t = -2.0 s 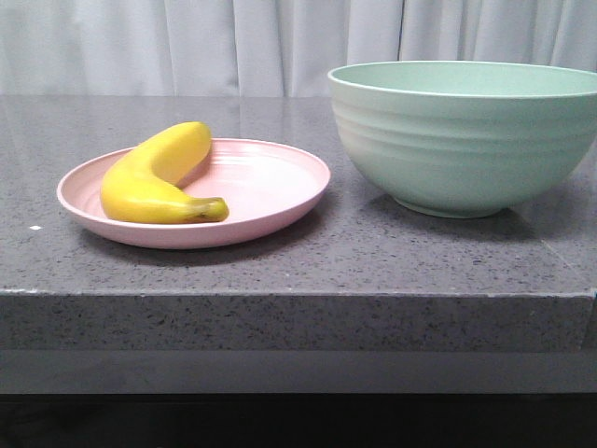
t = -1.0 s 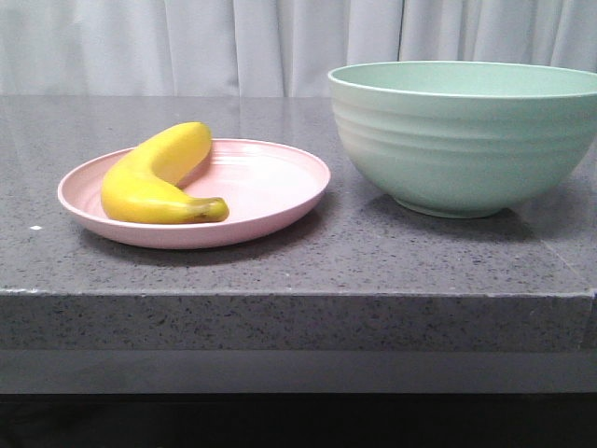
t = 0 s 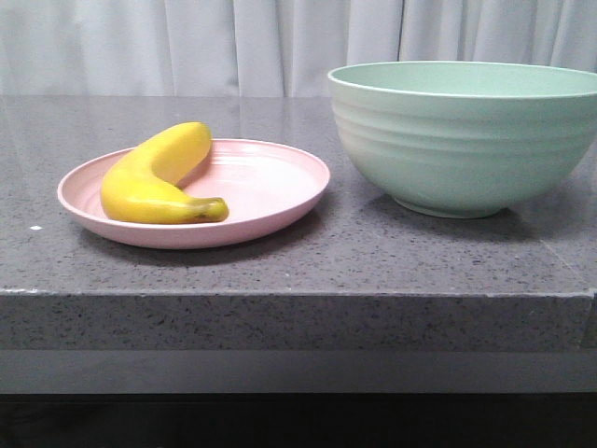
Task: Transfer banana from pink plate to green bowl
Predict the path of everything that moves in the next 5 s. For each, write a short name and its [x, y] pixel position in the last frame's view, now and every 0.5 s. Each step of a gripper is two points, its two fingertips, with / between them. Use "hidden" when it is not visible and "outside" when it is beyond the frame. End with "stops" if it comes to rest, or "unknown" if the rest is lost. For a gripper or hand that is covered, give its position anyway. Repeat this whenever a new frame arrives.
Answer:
yellow banana: [159, 175] [159, 175] [159, 175] [159, 175] [159, 175] [171, 125] [186, 65] [207, 18] [247, 15] [261, 14] [261, 12]
robot's left gripper: outside outside outside outside/[48, 57] [101, 160]/[166, 159] [109, 189]/[165, 189] [131, 171]/[164, 171] [208, 5]/outside outside stops

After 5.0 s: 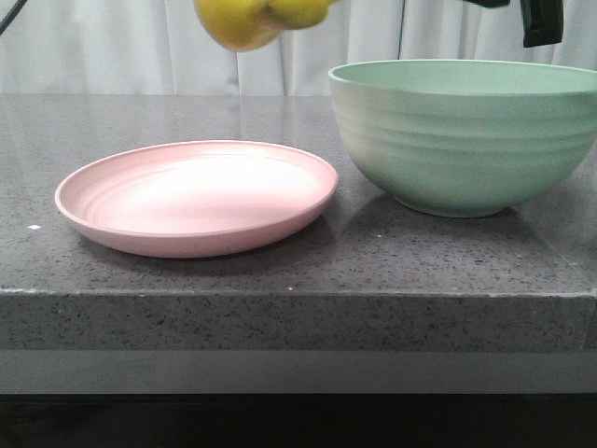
yellow banana: [261, 12] [333, 3] [444, 58] [440, 84] [436, 95] stops
robot's left gripper: outside [251, 2]/outside [248, 2]/outside [248, 2]/outside outside outside outside outside outside outside outside

